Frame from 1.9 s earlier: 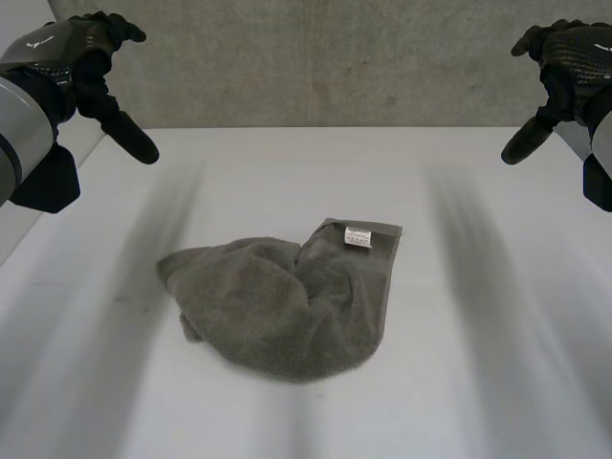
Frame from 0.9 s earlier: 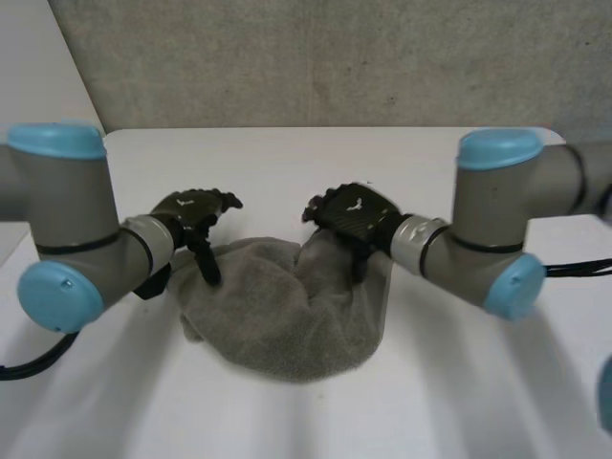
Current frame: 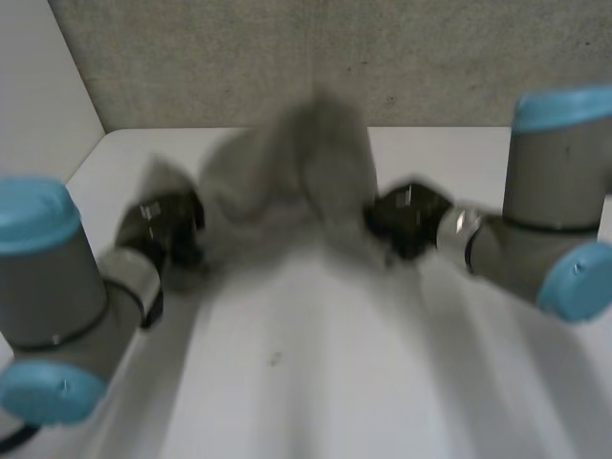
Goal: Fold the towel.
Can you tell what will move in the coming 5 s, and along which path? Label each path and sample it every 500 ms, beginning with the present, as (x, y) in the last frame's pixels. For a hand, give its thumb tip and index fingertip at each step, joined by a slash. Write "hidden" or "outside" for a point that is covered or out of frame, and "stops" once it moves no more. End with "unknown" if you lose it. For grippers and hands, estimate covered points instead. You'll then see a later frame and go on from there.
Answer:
gray towel: (283, 187) (290, 310) (290, 310) (292, 288) (290, 130) (291, 207) (304, 273) (307, 277) (308, 272) stops
left robot hand: (204, 268)/(201, 226) (186, 392)/(200, 314) (192, 324)/(212, 229) (212, 260)/(227, 209) outside (191, 306)/(201, 285) (190, 373)/(204, 309) (220, 366)/(239, 292) (258, 338)/(281, 264) (295, 309)/(323, 235) (302, 312)/(325, 264)
right robot hand: (394, 258)/(369, 228) (464, 359)/(414, 316) (452, 296)/(405, 225) (393, 225)/(367, 177) outside (401, 329)/(360, 297) (425, 392)/(373, 347) (440, 397)/(388, 347) (450, 382)/(401, 332) (461, 367)/(415, 317) (463, 371)/(416, 321)

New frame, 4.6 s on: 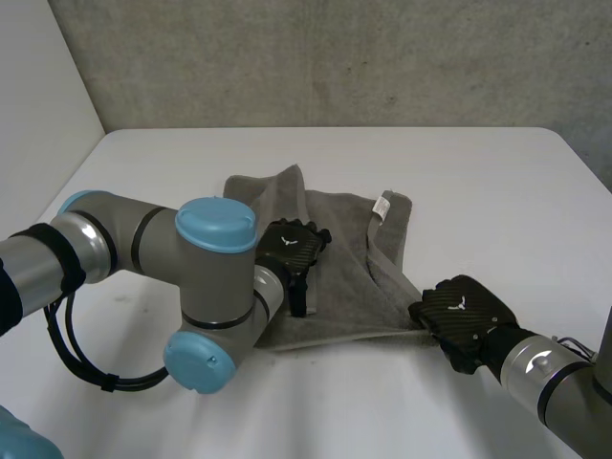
gray towel: (308, 268) (308, 269) (308, 270) (308, 270) (308, 272) (297, 272) (279, 272) (261, 272) stops
left robot hand: (298, 314)/(329, 239) (302, 312)/(324, 270) (292, 284)/(310, 246) (286, 303)/(313, 255) (293, 306)/(316, 268) (260, 308)/(275, 265) (199, 313)/(207, 252) (138, 318)/(138, 239) (111, 337)/(121, 263) (93, 358)/(117, 296) (108, 341)/(129, 300)
right robot hand: (462, 369)/(415, 319) (463, 372)/(416, 322) (464, 372)/(416, 322) (464, 372)/(416, 322) (463, 377)/(415, 329) (463, 380)/(414, 332) stops

